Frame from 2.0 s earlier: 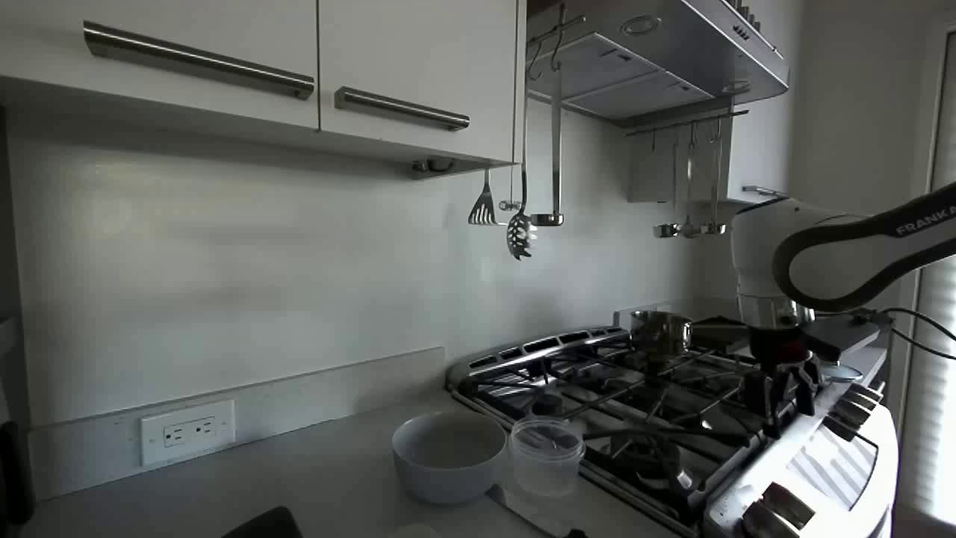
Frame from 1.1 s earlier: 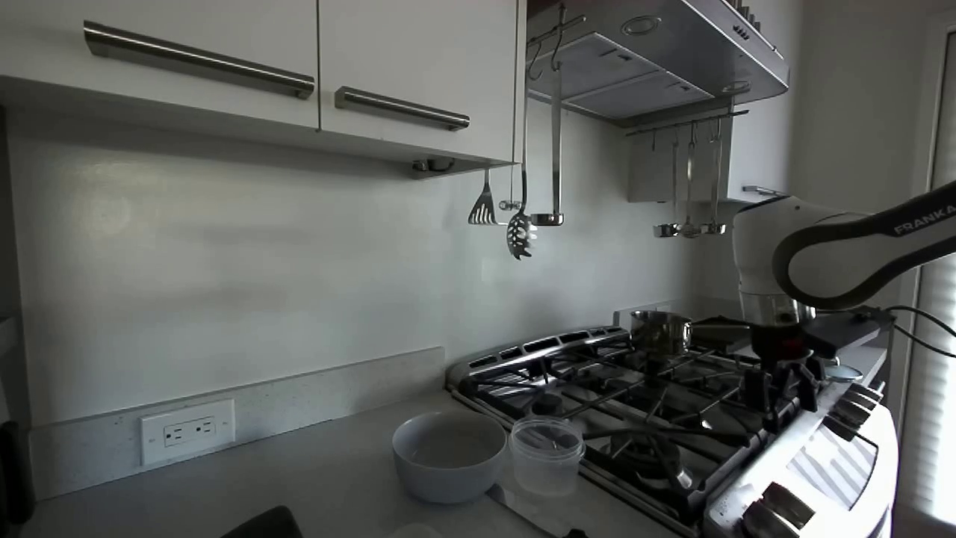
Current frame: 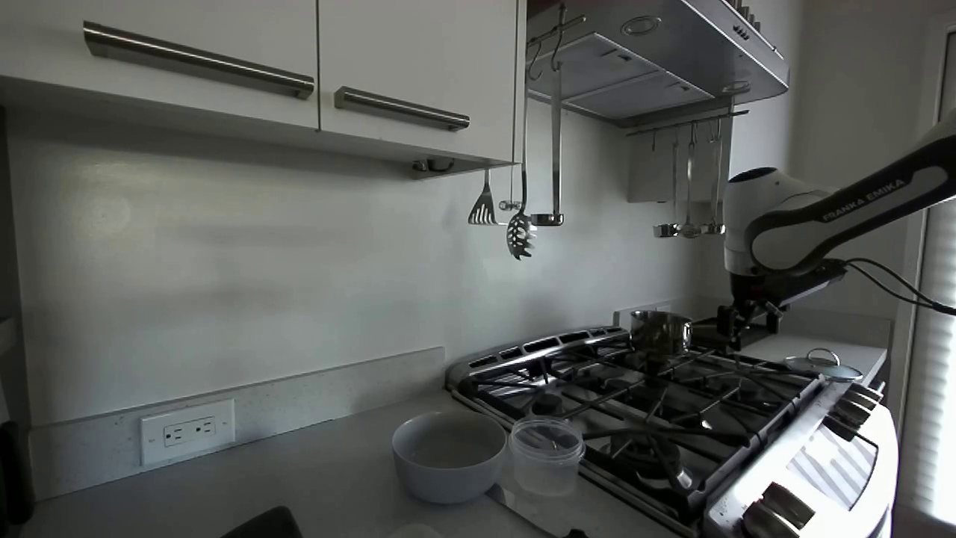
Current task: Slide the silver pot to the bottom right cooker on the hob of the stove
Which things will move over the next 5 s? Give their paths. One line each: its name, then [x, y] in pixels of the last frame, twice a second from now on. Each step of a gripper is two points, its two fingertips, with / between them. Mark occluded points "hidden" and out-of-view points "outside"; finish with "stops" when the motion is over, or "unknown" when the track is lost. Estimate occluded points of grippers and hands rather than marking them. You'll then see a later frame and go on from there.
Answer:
gripper: [769, 332]/[735, 348] [767, 332]/[733, 347] [770, 320]/[727, 331] [741, 317]/[700, 321] [732, 314]/[692, 317] [733, 314]/[693, 316] [732, 311]/[693, 311] [709, 316]/[673, 311] [694, 325]/[660, 317] [686, 332]/[654, 323] [681, 338]/[656, 330]

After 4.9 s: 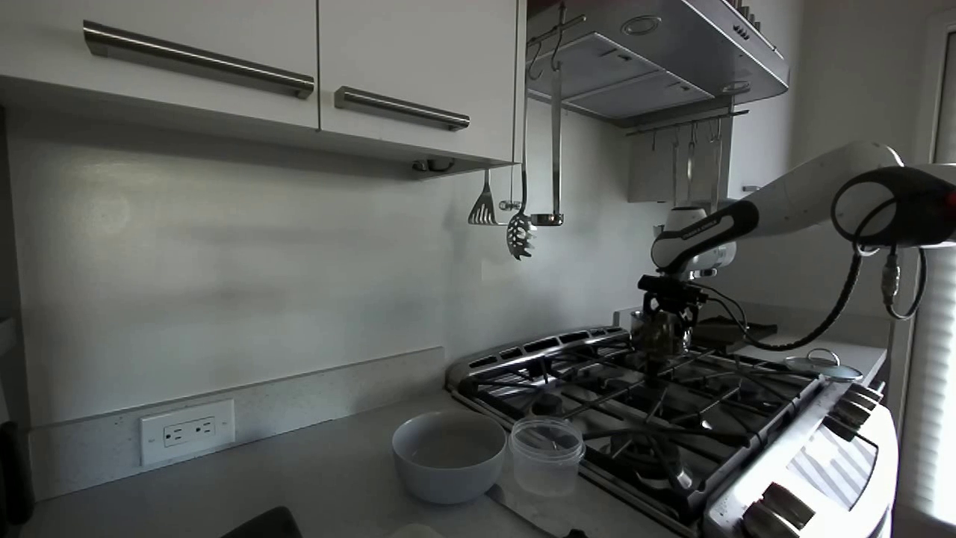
silver pot: [662, 332] [658, 332] [658, 332] [659, 333] [660, 333] [675, 336] [689, 339] [704, 341] [720, 344] [731, 347] [739, 348]
gripper: [682, 337]/[654, 329] [679, 337]/[670, 334] [680, 337]/[678, 336] [683, 337]/[681, 336] [692, 336]/[690, 335] [705, 339]/[703, 339] [724, 344]/[722, 343] [738, 347]/[735, 346] [757, 351]/[755, 350] [767, 353]/[764, 353] [777, 356]/[774, 355]

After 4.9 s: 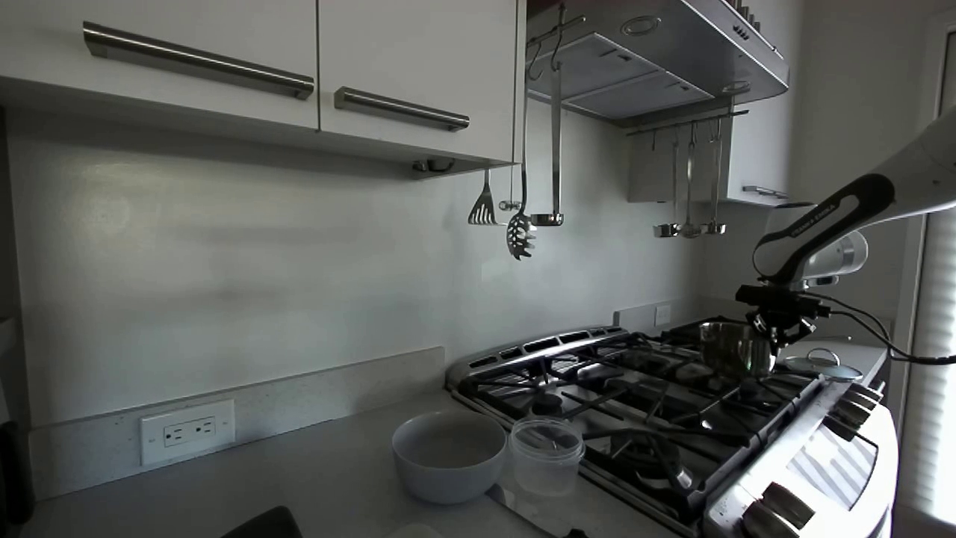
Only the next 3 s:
gripper: [775, 356]/[772, 355] [782, 357]/[779, 356] [802, 363]/[775, 356] [822, 333]/[775, 329] [803, 290]/[757, 294] [774, 264]/[730, 268] [758, 254]/[713, 255]

